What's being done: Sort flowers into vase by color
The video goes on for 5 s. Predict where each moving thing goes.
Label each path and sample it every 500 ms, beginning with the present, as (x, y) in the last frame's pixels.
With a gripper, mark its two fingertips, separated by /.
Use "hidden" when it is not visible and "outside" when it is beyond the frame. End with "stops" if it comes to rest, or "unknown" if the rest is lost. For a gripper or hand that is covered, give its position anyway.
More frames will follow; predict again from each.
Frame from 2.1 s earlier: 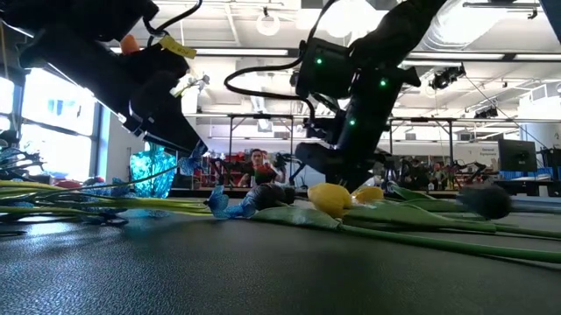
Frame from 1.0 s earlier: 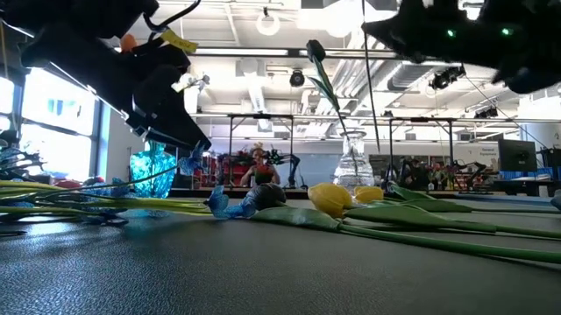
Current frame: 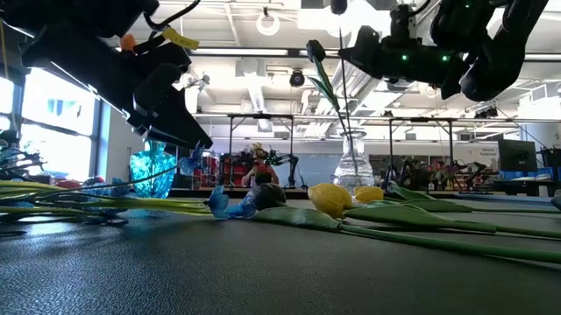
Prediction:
black tulip with bare stem: (345, 86) (342, 94) (339, 101) stops
left gripper: (212, 143)/(204, 150) (212, 143)/(204, 150) (212, 143)/(204, 150) (212, 143)/(204, 150) (212, 143)/(204, 150) (212, 142)/(204, 150) (213, 142)/(205, 150) (204, 143)/(195, 154) (115, 155)/(108, 161) (47, 170)/(43, 171) (26, 181)/(23, 182)
right gripper: (338, 53)/(340, 56) (333, 69)/(336, 73) (329, 83)/(332, 86) (325, 86)/(329, 91) (325, 85)/(334, 96) (341, 69)/(353, 85) (370, 54)/(381, 74) (393, 70)/(398, 95) (400, 74)/(403, 98) stops

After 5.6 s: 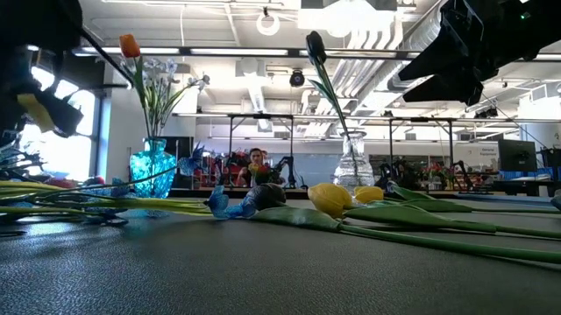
orange tulip: (46, 186) (93, 132) (139, 78) (166, 54) (161, 74) (156, 87) (152, 93) (153, 94) (157, 101) (162, 119) (162, 121)
left gripper: (0, 194)/(0, 196) (66, 124)/(64, 126) (133, 53)/(127, 56) (172, 24)/(165, 27) (167, 51)/(160, 53) (160, 58)/(153, 59) (157, 49)/(148, 51) (157, 40)/(147, 42) (157, 49)/(144, 51) (151, 71)/(134, 70) (177, 24)/(166, 32)

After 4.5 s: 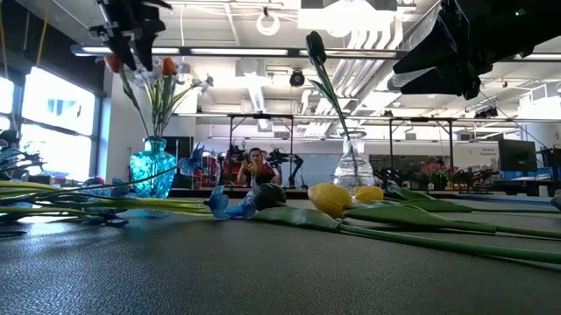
black tulip with bare stem: (557, 201) (557, 201) (557, 201) (557, 201) (557, 201) (557, 201) (557, 201) (557, 201) (528, 187) (465, 129) hidden
left gripper: (151, 71)/(134, 70) (177, 24)/(166, 32) (200, 10)/(198, 29) (184, 15)/(192, 43) (170, 15)/(180, 41) (187, 40)/(189, 56) (189, 50)/(190, 64) (192, 60)/(191, 72) stops
right gripper: (393, 70)/(400, 90) (393, 69)/(400, 89) (393, 69)/(400, 90) (395, 85)/(400, 106) (458, 142)/(465, 156) (550, 192)/(559, 197) outside outside outside (457, 132)/(463, 137) outside

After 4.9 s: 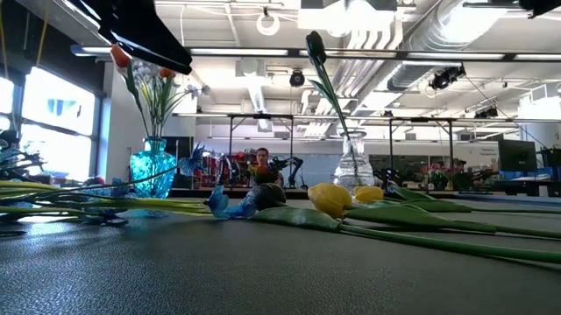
black tulip with bare stem: hidden (359, 58) (359, 61) (359, 65) (355, 81) (352, 97) (349, 114) stops
left gripper: (192, 60)/(191, 72) (192, 60)/(191, 72) (192, 60)/(191, 72) (192, 60)/(191, 72) (192, 60)/(191, 72) (193, 60)/(191, 72) (193, 60)/(191, 72) (193, 60)/(191, 72) (188, 65)/(190, 76) (209, 93)/(206, 100) (216, 91)/(212, 97)
right gripper: outside outside outside outside outside outside (334, 53)/(337, 65) (345, 31)/(346, 45) (381, 113)/(387, 116) (415, 172)/(420, 175) (383, 151)/(389, 158)

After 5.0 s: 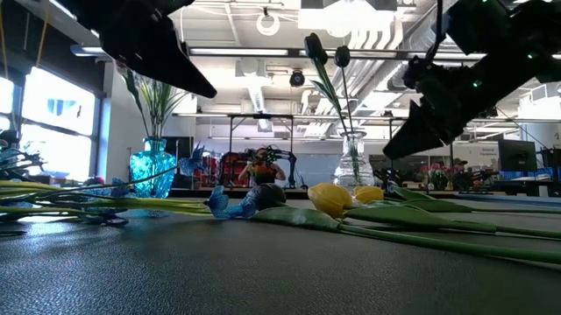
yellow tulip: (438, 202) (438, 202) (442, 204) (399, 154) (357, 55) (336, 40) (315, 43) (282, 38) (239, 33) (193, 38) (176, 57)
left gripper: (216, 91)/(212, 97) (235, 85)/(232, 100) (235, 84)/(233, 99) (228, 86)/(232, 103) (247, 51)/(252, 66) (302, 20)/(301, 35) (314, 10)/(310, 17) (291, 26)/(283, 31) (252, 29)/(243, 34) (206, 26)/(198, 30) (188, 45)/(182, 49)
right gripper: (383, 151)/(389, 158) (408, 177)/(415, 181) (421, 206)/(427, 209) (359, 144)/(365, 149) (330, 11)/(335, 17) (322, 0)/(328, 0) (308, 0)/(314, 0) (311, 0)/(319, 0) (309, 13)/(313, 20) (294, 38)/(295, 56) (285, 47)/(286, 65)

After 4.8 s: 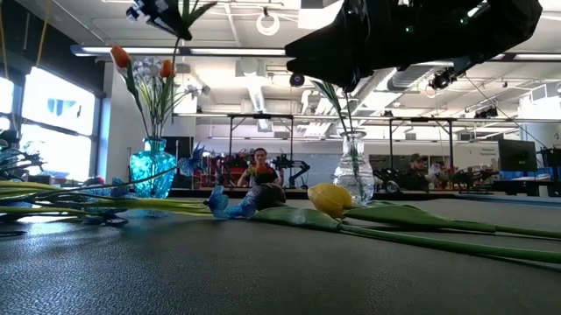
yellow tulip: (177, 48) (173, 71) (171, 83) (168, 86) (166, 94) (165, 115) (164, 133) stops
yellow tulip: (412, 215) (412, 215) (412, 215) (412, 215) (412, 215) (412, 215) (412, 215) (412, 215) (412, 215) (416, 215) (424, 215)
left gripper: (192, 36)/(185, 39) (183, 59)/(177, 63) (179, 70)/(172, 73) (177, 74)/(169, 75) (176, 77)/(167, 76) outside outside (202, 24)/(200, 33) (203, 57)/(199, 63) (207, 72)/(202, 77) (209, 69)/(204, 75)
right gripper: (285, 47)/(287, 66) (285, 47)/(286, 65) (285, 46)/(286, 65) (285, 46)/(286, 65) (285, 46)/(286, 65) (285, 47)/(286, 65) (286, 51)/(287, 69) (301, 90)/(302, 109) (328, 137)/(327, 180) (342, 168)/(341, 221) (339, 185)/(341, 218)

